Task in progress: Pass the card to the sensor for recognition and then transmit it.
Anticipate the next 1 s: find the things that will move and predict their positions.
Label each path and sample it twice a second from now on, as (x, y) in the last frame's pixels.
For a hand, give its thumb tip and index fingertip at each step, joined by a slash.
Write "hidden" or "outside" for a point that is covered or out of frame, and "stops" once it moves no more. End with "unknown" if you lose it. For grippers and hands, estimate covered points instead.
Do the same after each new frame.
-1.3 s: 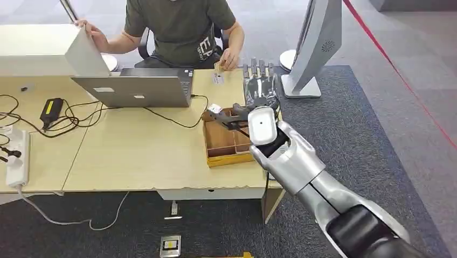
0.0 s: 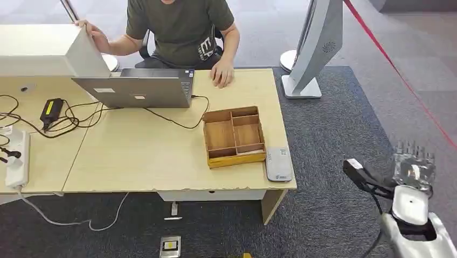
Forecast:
five-fingered robot hand: (348, 163)/(400, 143) (373, 202)/(434, 197) (383, 237)/(450, 246)
human hand on the left: (91, 33)/(77, 23) (114, 37)/(103, 29) (143, 41)/(136, 38)

